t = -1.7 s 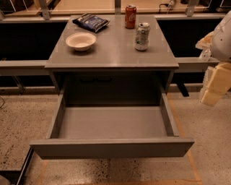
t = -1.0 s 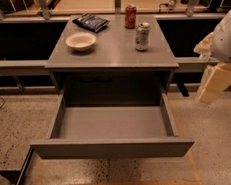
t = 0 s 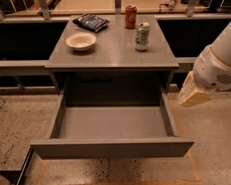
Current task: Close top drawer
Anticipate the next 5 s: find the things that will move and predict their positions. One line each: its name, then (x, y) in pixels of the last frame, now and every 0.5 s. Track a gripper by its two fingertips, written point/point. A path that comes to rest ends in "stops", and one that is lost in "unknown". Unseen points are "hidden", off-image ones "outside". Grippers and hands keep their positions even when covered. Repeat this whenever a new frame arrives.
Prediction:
gray top drawer: (112, 117) (112, 117) (112, 117) (112, 117) (112, 117) (112, 117) (112, 117) (112, 115) (112, 111) (112, 109) (112, 103)
robot gripper: (179, 99)/(182, 105) (177, 121)/(180, 125) (173, 126)/(177, 131) (170, 126)/(174, 131) (169, 131)/(173, 135) (173, 138)/(177, 141) (177, 146)/(181, 150) (179, 150)/(183, 154) (178, 147)/(182, 152) (170, 137)/(173, 141) (166, 130)/(169, 134)

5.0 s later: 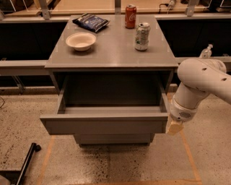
gray top drawer: (112, 103) (112, 100) (112, 97) (112, 95) (112, 93) (112, 91) (112, 91) (112, 90) (112, 88) stops
robot gripper: (166, 130)/(169, 134) (163, 125)/(166, 129) (160, 120)/(163, 123) (158, 114)/(160, 117) (158, 111)/(160, 115) (157, 112)/(160, 115) (156, 111)/(159, 114) (155, 109)/(158, 112) (153, 105)/(156, 107) (152, 102)/(154, 104) (151, 100)/(153, 102)

